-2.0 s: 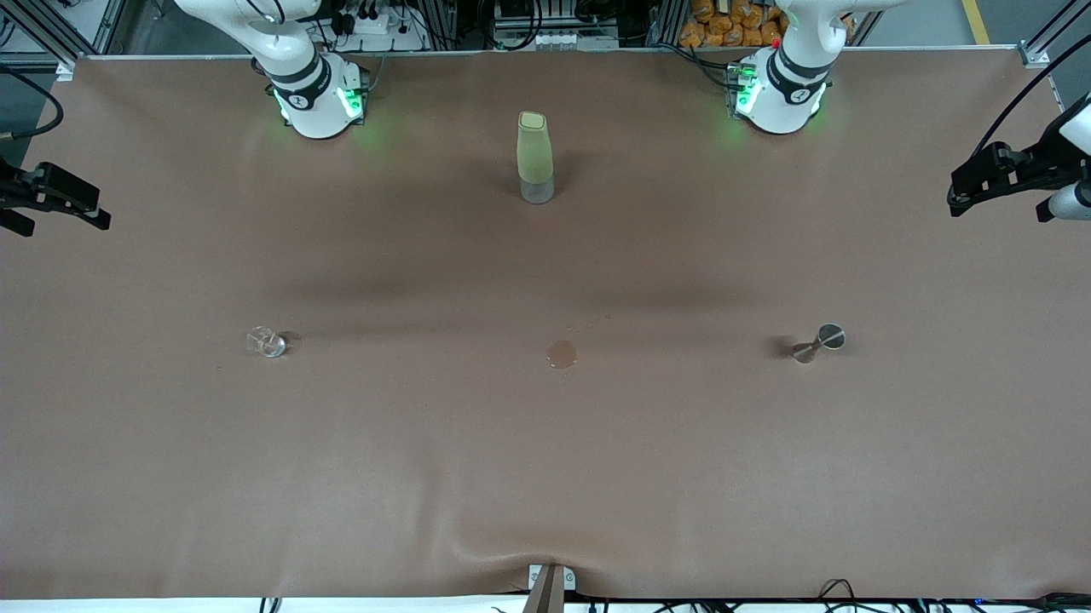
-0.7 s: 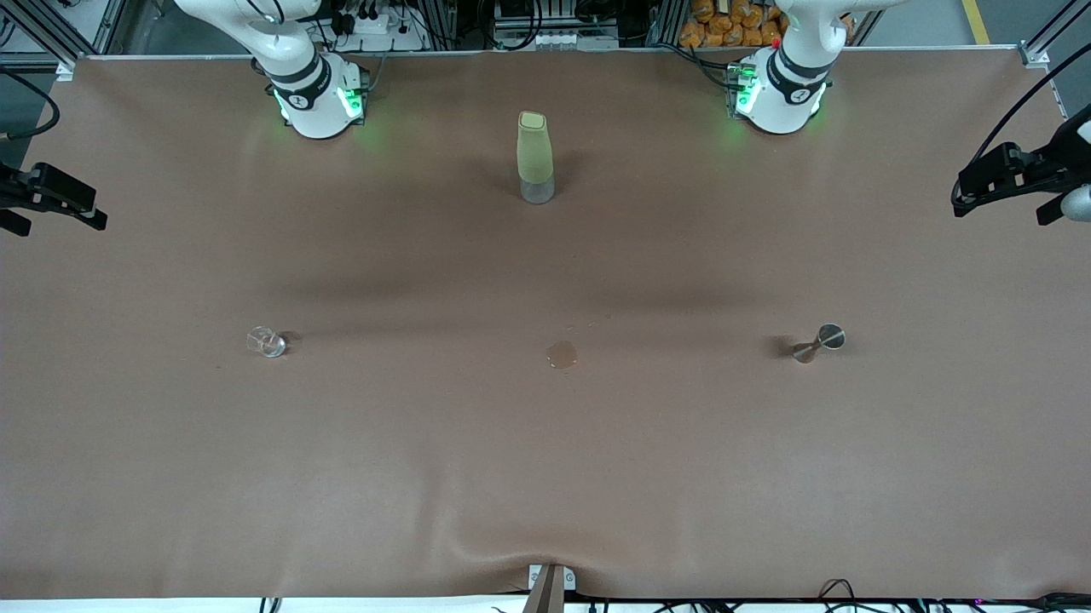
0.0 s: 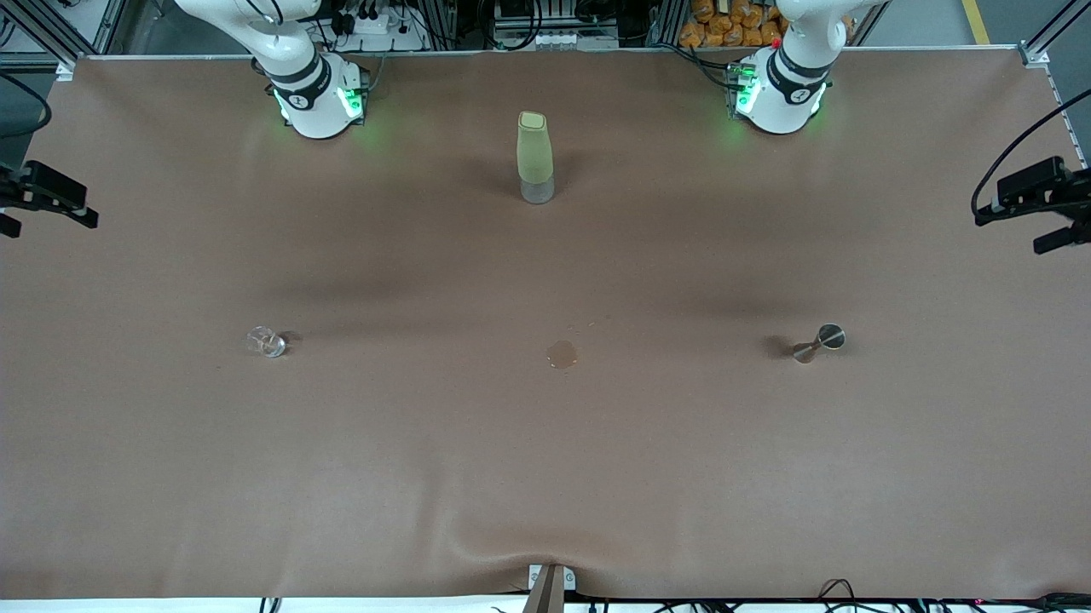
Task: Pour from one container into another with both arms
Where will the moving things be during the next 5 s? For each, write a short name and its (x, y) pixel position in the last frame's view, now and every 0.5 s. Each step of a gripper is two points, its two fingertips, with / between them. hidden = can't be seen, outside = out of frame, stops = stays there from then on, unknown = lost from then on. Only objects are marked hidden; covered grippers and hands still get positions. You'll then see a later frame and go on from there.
robot's left gripper: (977, 223)/(1031, 249) (948, 247)/(984, 280) (929, 268)/(952, 305) (895, 285)/(912, 325) (877, 298)/(895, 340) (852, 311)/(868, 352) (830, 323)/(845, 363) (811, 331)/(822, 366) stops
robot's right gripper: (20, 231)/(92, 222) outside/(31, 198) outside/(9, 206) (36, 270)/(60, 217) (136, 310)/(147, 262) (200, 336)/(212, 294) (229, 343)/(242, 303) (247, 353)/(264, 313) (251, 357)/(271, 318) (257, 365)/(278, 326) (274, 370)/(294, 330)

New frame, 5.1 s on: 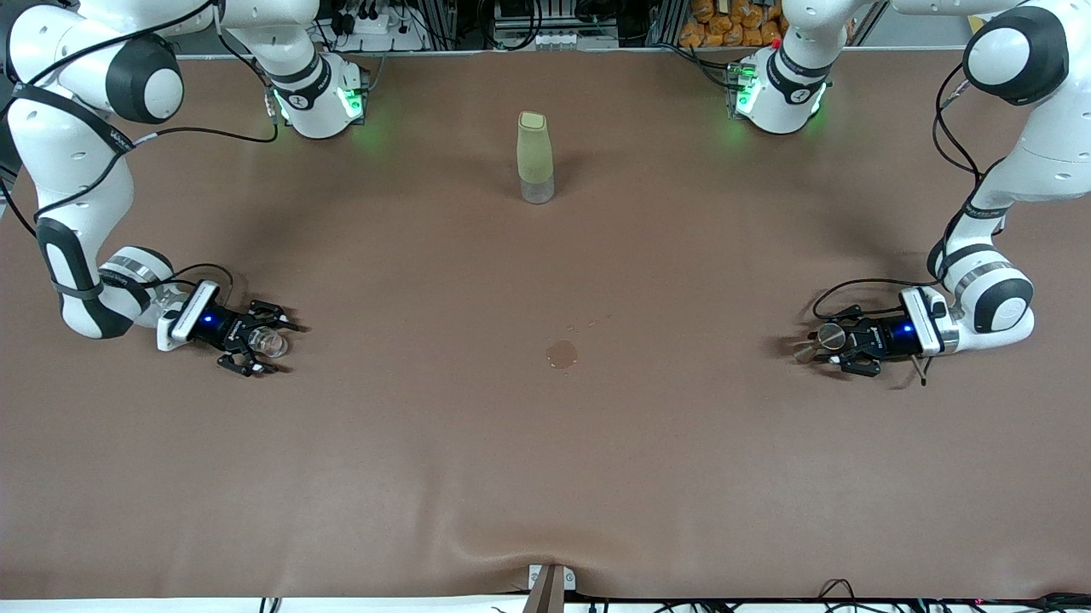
small clear glass: (269, 342) (273, 342) (290, 342) (320, 344) (322, 322) (339, 296) (369, 273) (434, 273) (477, 267) (525, 272) (549, 284)
metal jigger: (820, 342) (820, 342) (820, 342) (823, 346) (800, 348) (740, 350) (668, 350) (618, 346) (587, 346) (556, 344) (546, 345)
robot's left gripper: (810, 338)/(817, 359) (810, 339)/(816, 357) (811, 342)/(814, 355) (813, 346)/(816, 355) (796, 349)/(798, 359) (728, 344)/(728, 355) (658, 348)/(657, 358) (611, 344)/(610, 354) (586, 347)/(585, 357) (548, 343)/(547, 353) (542, 345)/(542, 356)
robot's right gripper: (275, 369)/(295, 331) (289, 360)/(297, 343) (313, 355)/(315, 348) (346, 356)/(348, 348) (356, 337)/(358, 328) (365, 293)/(366, 284) (406, 283)/(407, 274) (469, 283)/(471, 274) (509, 275)/(511, 265) (564, 281)/(566, 272) (586, 297)/(588, 288)

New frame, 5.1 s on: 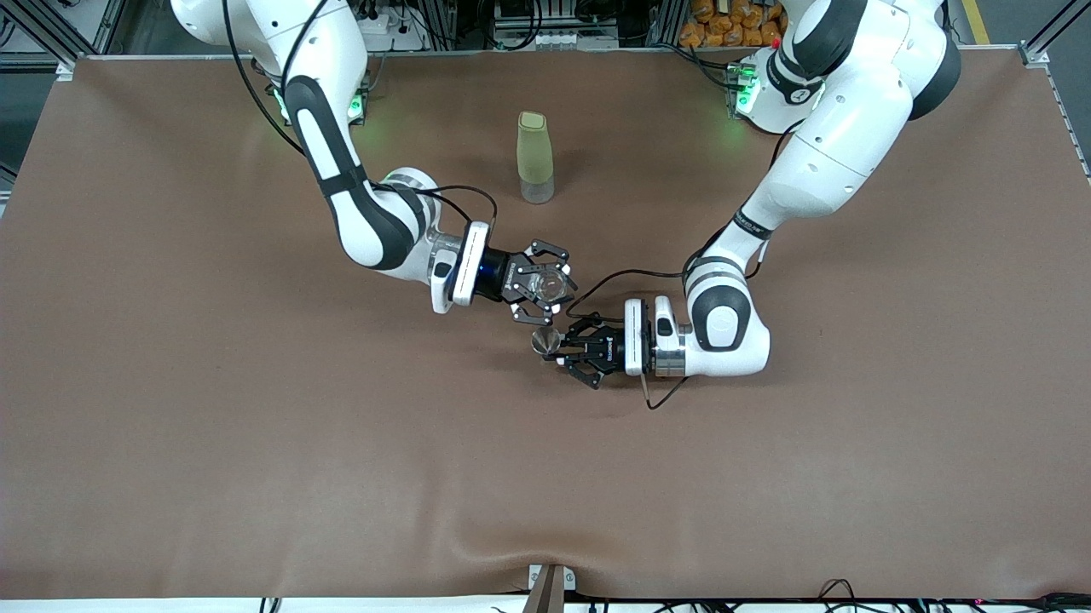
robot's right gripper: (587, 300)/(589, 291) (587, 309)/(589, 300) (589, 311)/(591, 302) (595, 307)/(597, 299) (600, 308)/(603, 300) (600, 308)/(603, 301) (601, 308)/(603, 301) (607, 301)/(609, 294) stops

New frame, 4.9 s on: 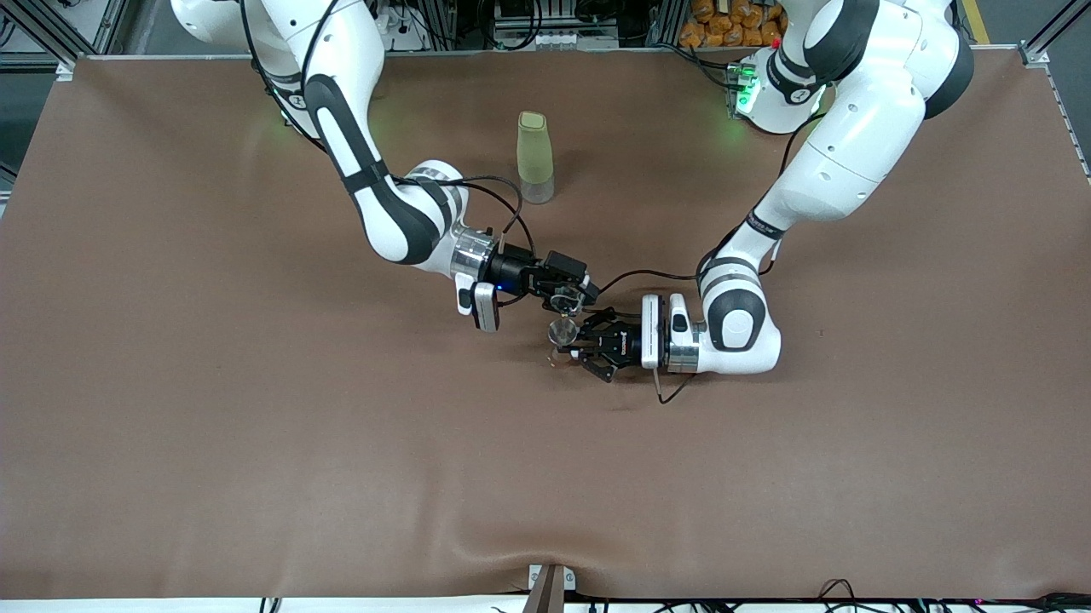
small clear glass: (566, 298) (567, 303) (568, 309) (566, 307) (564, 303) (563, 298) (474, 292) (375, 284) (279, 278) (272, 277) (268, 280)
metal jigger: (563, 339) (563, 339) (563, 339) (567, 340) (572, 341) (577, 342) (642, 345) (714, 348) (783, 351) (806, 349) (826, 347)
robot's left gripper: (557, 338)/(556, 348) (558, 338)/(557, 348) (558, 338)/(557, 348) (558, 338)/(557, 348) (557, 337)/(556, 347) (567, 340)/(567, 350) (630, 353)/(630, 363) (711, 349)/(711, 359) (774, 350)/(775, 361) (812, 352)/(815, 362) (816, 347)/(818, 357)
robot's right gripper: (608, 303)/(610, 298) (608, 304)/(608, 300) (606, 307)/(606, 304) (604, 310)/(604, 308) (609, 306)/(610, 302) (609, 306)/(611, 297) (533, 329)/(536, 320) (422, 307)/(422, 297) (317, 285)/(317, 277) (274, 276)/(274, 268) (297, 286)/(298, 279)

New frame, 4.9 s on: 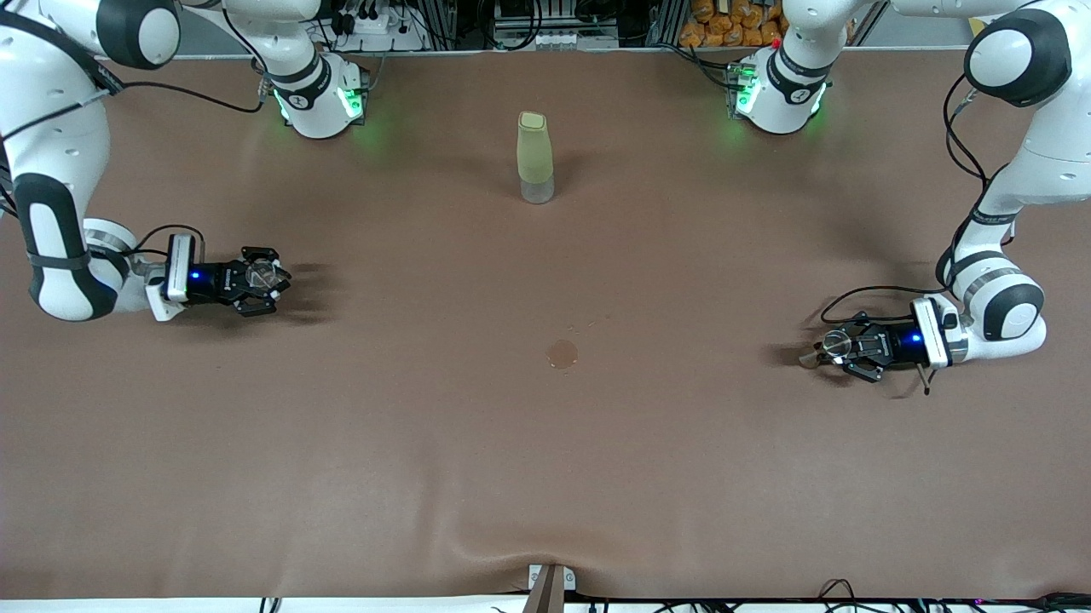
small clear glass: (266, 276) (280, 309) (286, 327) stops
robot's left gripper: (817, 348)/(819, 358) (808, 343)/(810, 353) (804, 336)/(806, 350) (814, 317)/(818, 361) (860, 311)/(862, 356) (929, 322)/(933, 366) (961, 331)/(979, 370) (906, 292)/(970, 312) (953, 276)/(1033, 284) (947, 223)/(1024, 221) (921, 207)/(993, 204)
robot's right gripper: (296, 283)/(296, 276) (307, 318)/(309, 311) (312, 338)/(314, 331) (315, 343)/(317, 330) (295, 356)/(303, 315) (260, 340)/(262, 295) (188, 301)/(194, 258) (133, 252)/(156, 217) (95, 203)/(147, 181) (92, 192)/(154, 184) (60, 188)/(124, 184)

